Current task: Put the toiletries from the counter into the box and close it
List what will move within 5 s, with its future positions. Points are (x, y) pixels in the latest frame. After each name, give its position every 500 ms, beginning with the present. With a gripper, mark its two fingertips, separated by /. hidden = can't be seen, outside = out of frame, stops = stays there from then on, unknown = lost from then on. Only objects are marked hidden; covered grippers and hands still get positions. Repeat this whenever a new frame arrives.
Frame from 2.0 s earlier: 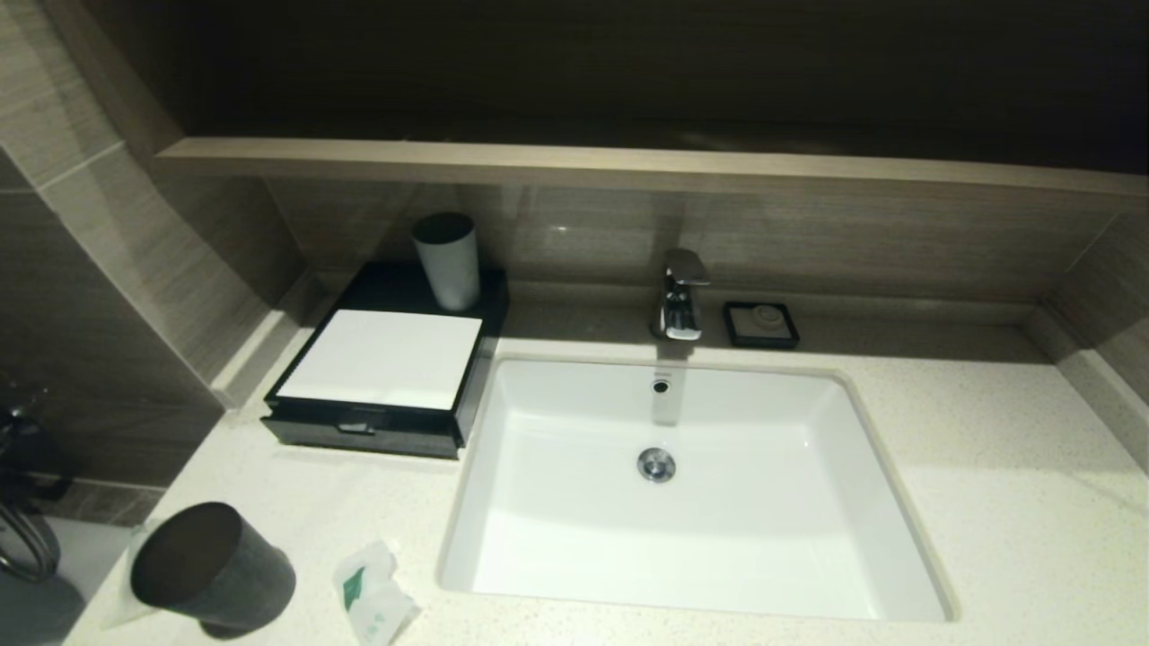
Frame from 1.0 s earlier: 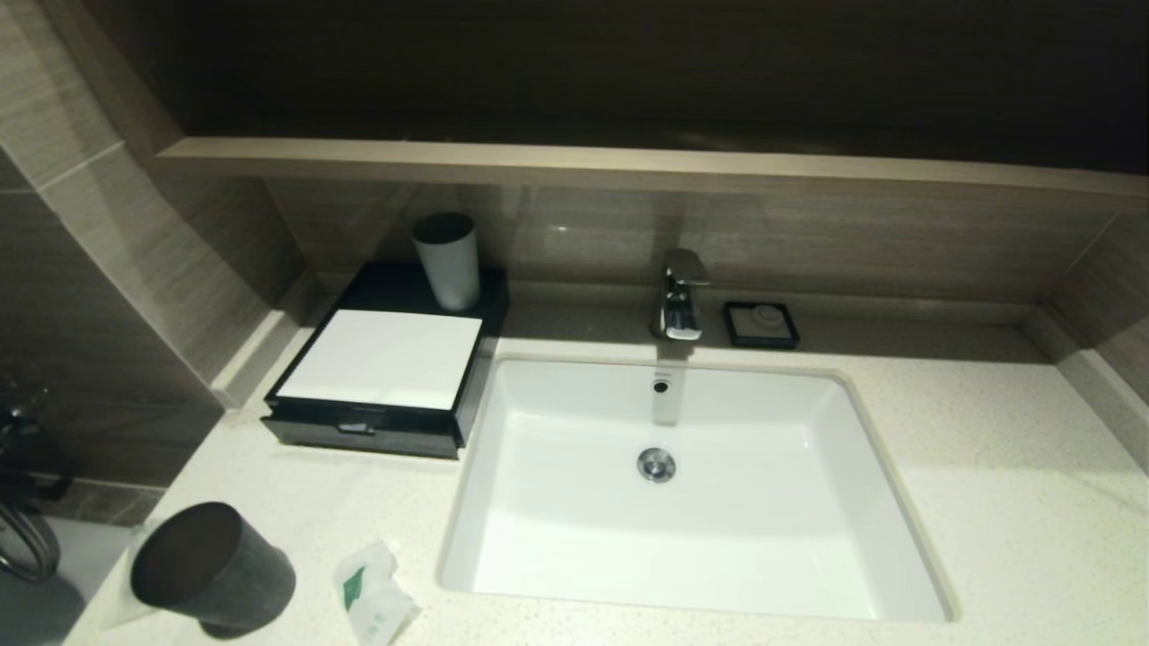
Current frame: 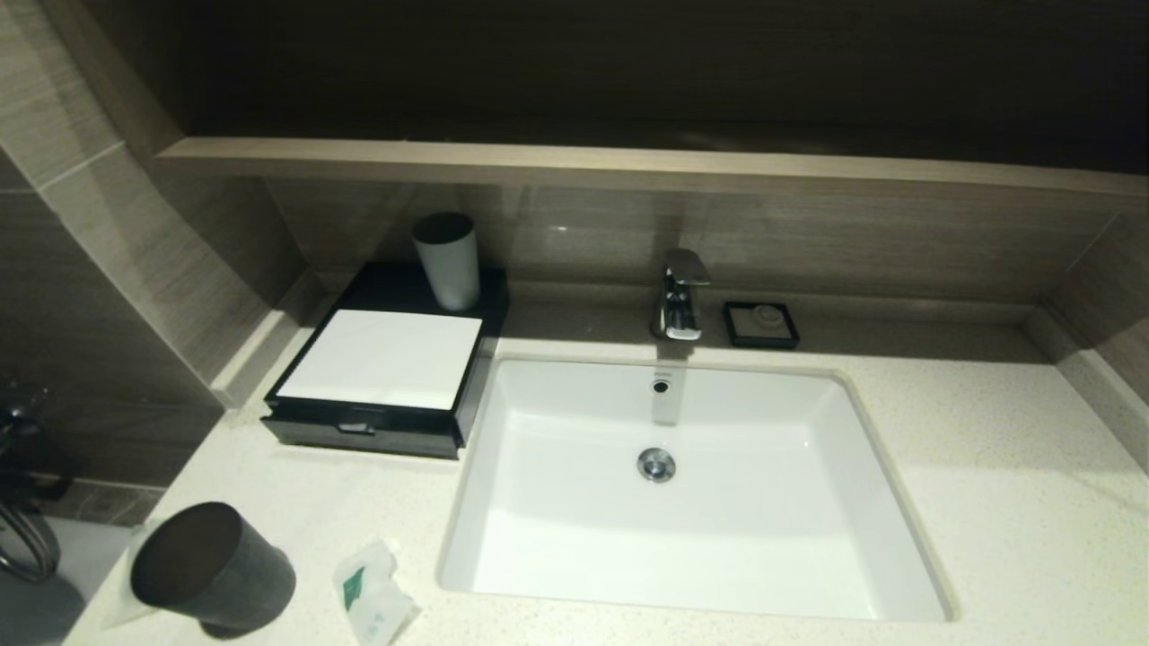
robot's left gripper: outside outside outside outside outside outside outside outside outside (132, 642)/outside (149, 622)/(260, 642)

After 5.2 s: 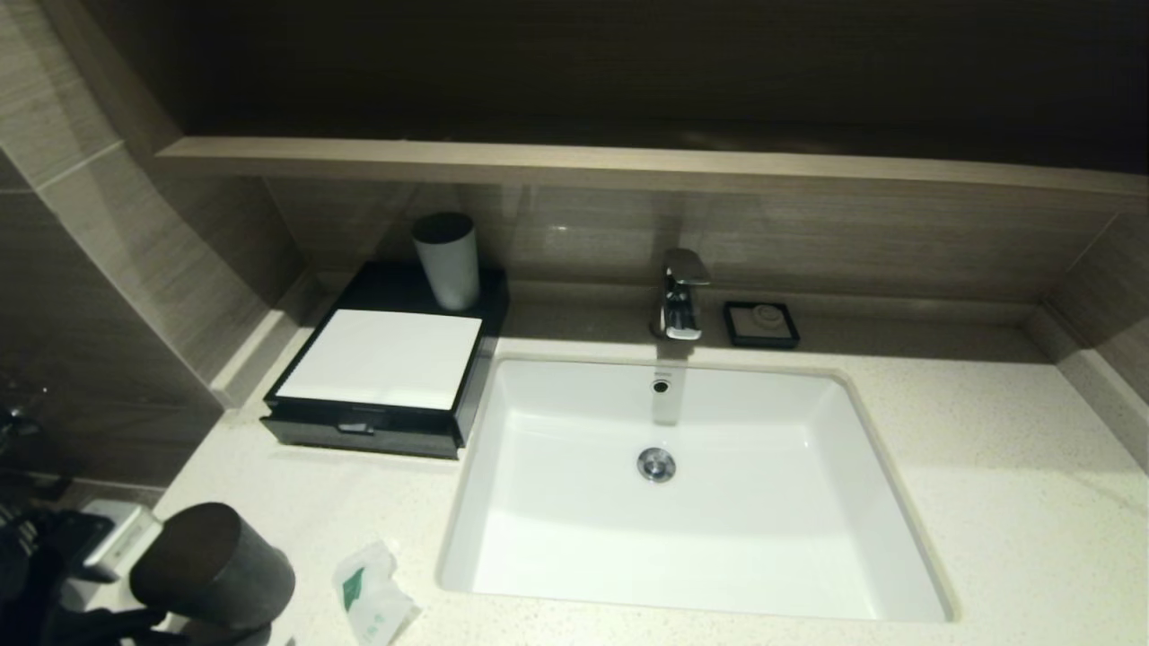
black cup: (214, 569) (214, 569) (214, 569) (214, 569) (214, 564) (207, 528) (200, 493) (215, 434) (256, 367) (287, 343) (302, 334)
robot's left gripper: (156, 615)/(266, 634) (163, 594)/(272, 609) (170, 577)/(278, 589) (170, 569)/(279, 578) (185, 567)/(262, 574) (189, 565)/(253, 570) (176, 525)/(239, 530) (176, 428)/(239, 432) (230, 368)/(287, 372) (258, 341)/(312, 346) (277, 333)/(328, 339)

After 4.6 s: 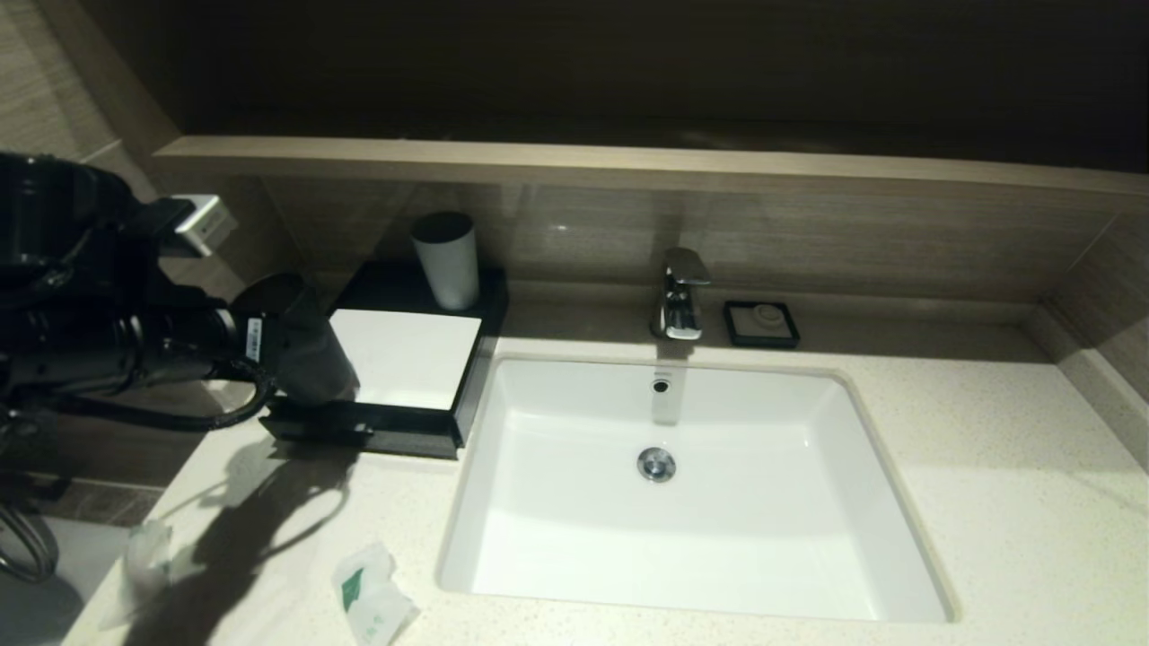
black cup: (293, 339) (304, 332) (314, 328) (322, 327) (328, 323) stops
robot's left gripper: (261, 337)/(314, 342) (280, 329)/(330, 335) (285, 325)/(335, 331) (293, 322)/(341, 329) (302, 321)/(349, 327) (308, 317)/(355, 324) (313, 314)/(359, 321) (304, 316)/(367, 326) (284, 306)/(363, 319) (241, 330)/(335, 342) (273, 370)/(290, 372)

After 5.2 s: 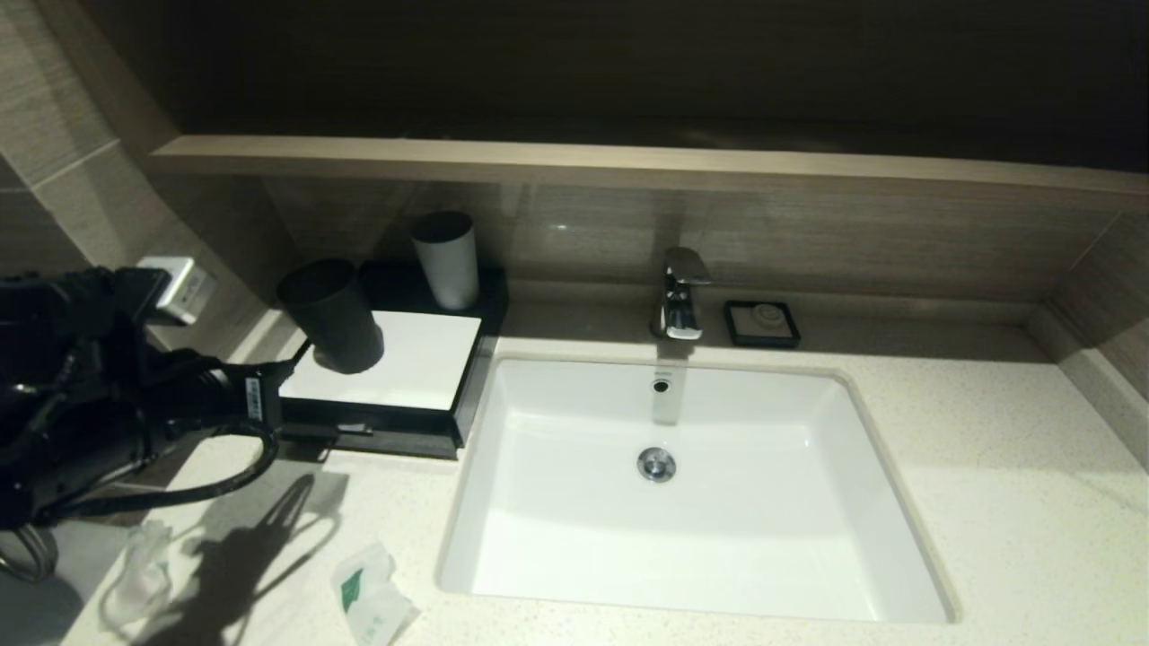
robot's left gripper: (282, 369)/(285, 369) (294, 385)/(296, 385) (302, 378)/(304, 378) (293, 377)/(336, 379) (285, 363)/(359, 365) (292, 358)/(375, 361) (299, 345)/(385, 348) (304, 343)/(389, 346) (307, 339)/(392, 341) (321, 339)/(379, 341) (323, 333)/(374, 334)

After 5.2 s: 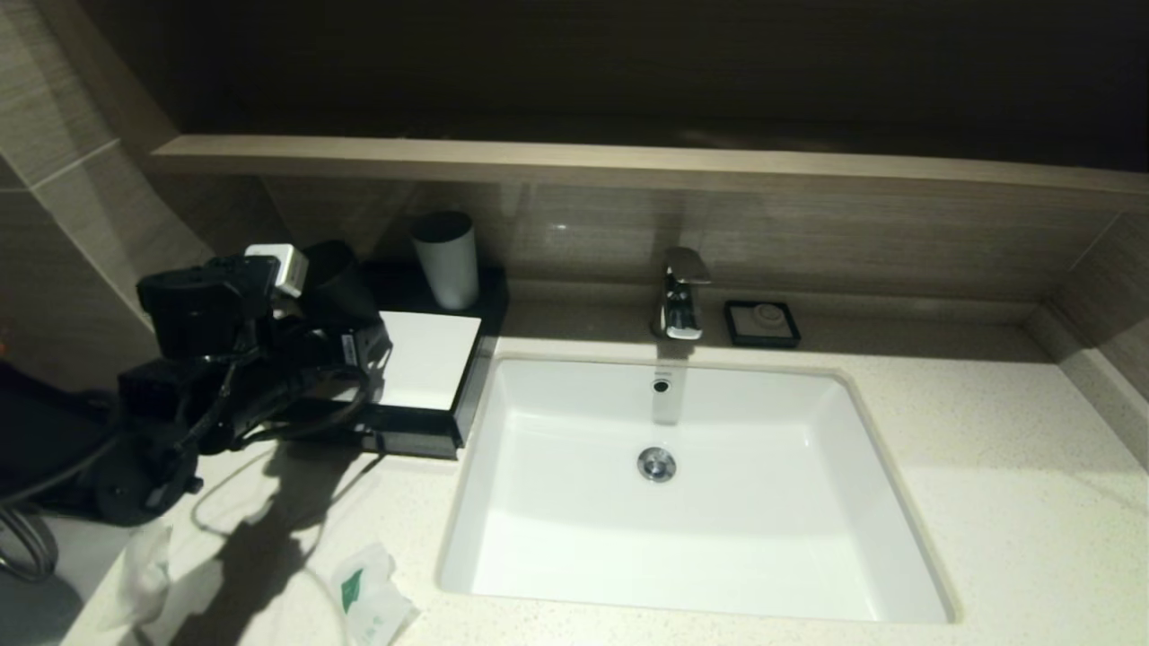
black cup: (338, 298) (349, 283) (354, 275) (359, 267) (363, 261) (366, 255) (369, 250) stops
robot's left gripper: (324, 324)/(374, 325) (333, 309)/(382, 310) (341, 298)/(389, 299) (344, 289)/(390, 290) (348, 286)/(394, 287) (350, 279)/(396, 279) (351, 273)/(397, 274) (356, 273)/(400, 274) stops

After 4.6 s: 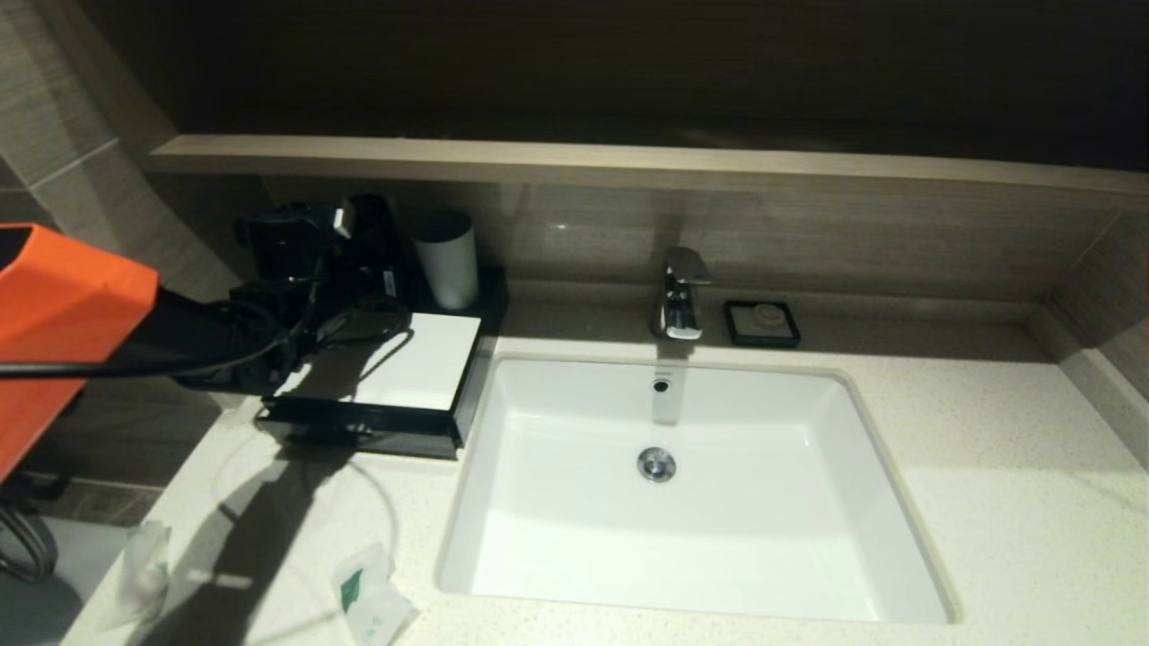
robot's left gripper: (359, 266)/(402, 267) (360, 268)/(403, 268) (360, 270)/(404, 271) (347, 264)/(411, 266) (327, 269)/(400, 271) (290, 290)/(373, 291) (253, 309)/(342, 310) (242, 338)/(271, 338) (241, 404)/(244, 404) (281, 429)/(284, 429) (322, 433)/(324, 433)

